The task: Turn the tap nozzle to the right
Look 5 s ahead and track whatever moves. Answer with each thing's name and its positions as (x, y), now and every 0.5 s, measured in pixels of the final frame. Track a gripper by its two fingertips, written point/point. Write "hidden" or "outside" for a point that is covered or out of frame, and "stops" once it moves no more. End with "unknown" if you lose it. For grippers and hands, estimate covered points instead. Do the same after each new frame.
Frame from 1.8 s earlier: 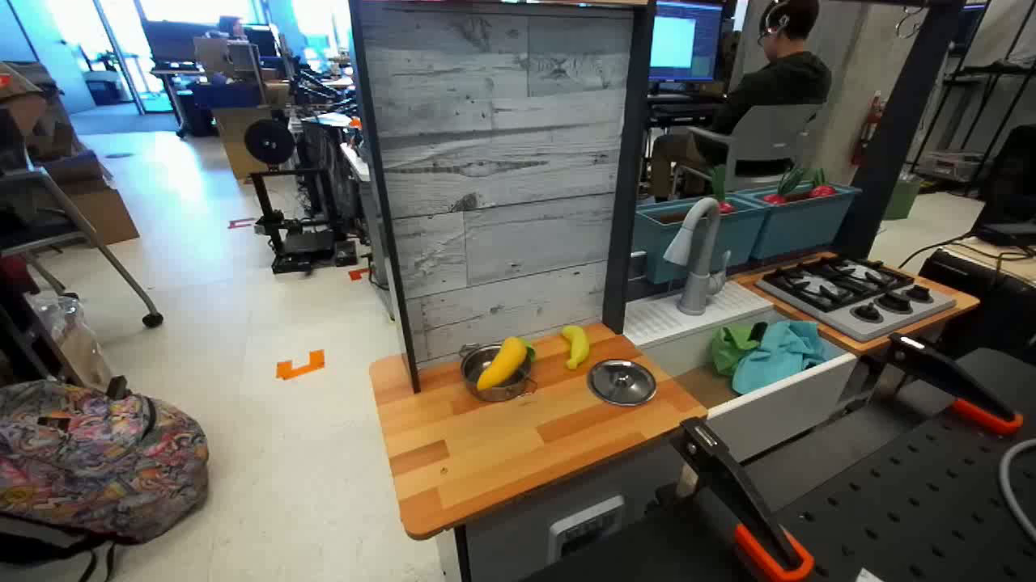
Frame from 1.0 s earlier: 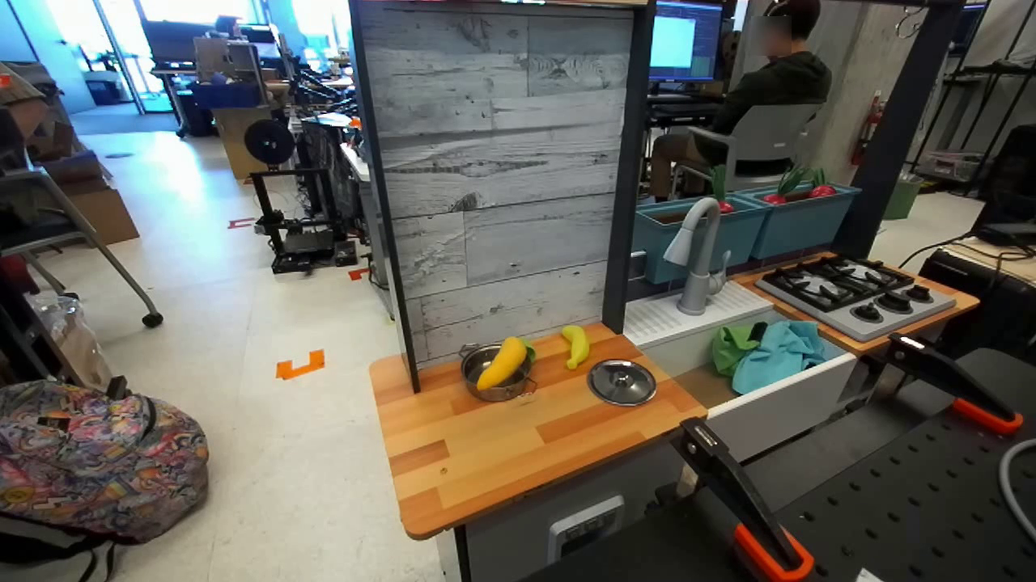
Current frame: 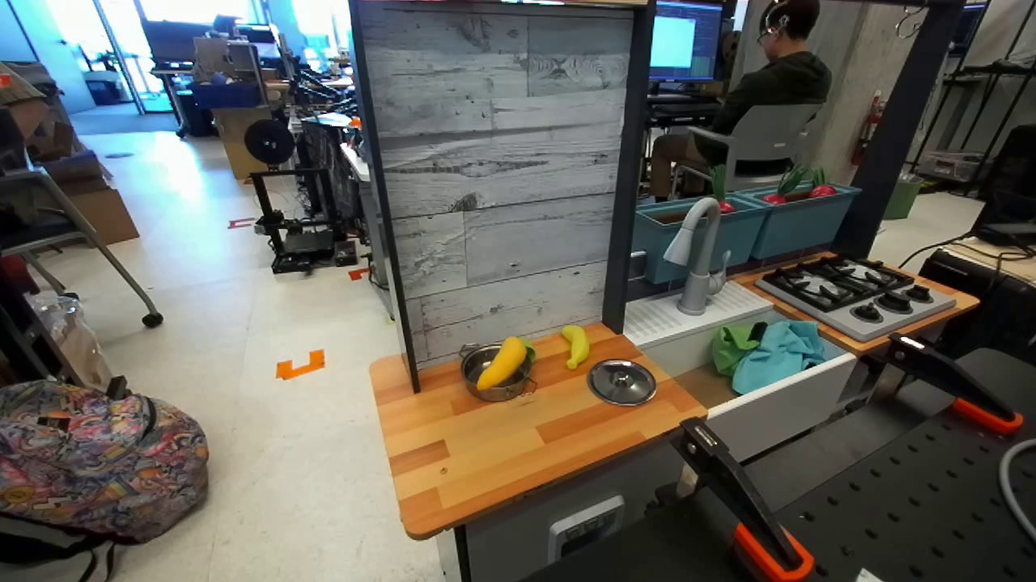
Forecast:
gripper: outside outside outside (871, 173)/(767, 157) (861, 229)/(762, 215) (859, 227)/(761, 213) (859, 227)/(761, 213) (836, 208)/(739, 188) (797, 183)/(717, 155) (769, 197)/(706, 169) (742, 209)/(692, 182)

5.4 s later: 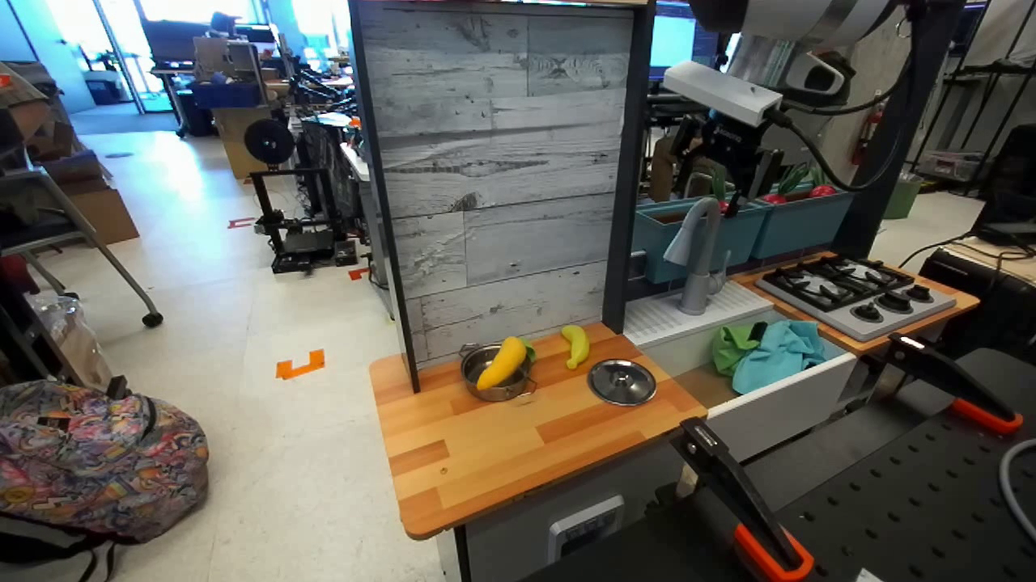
gripper: (728, 216)/(682, 191) (715, 228)/(684, 212) (705, 225)/(692, 219) (720, 227)/(705, 222) (735, 228)/(720, 224) (741, 228)/(726, 225) (759, 231)/(727, 226) (787, 235)/(728, 225) (797, 230)/(737, 220) (857, 198)/(785, 182) (876, 186)/(798, 167)

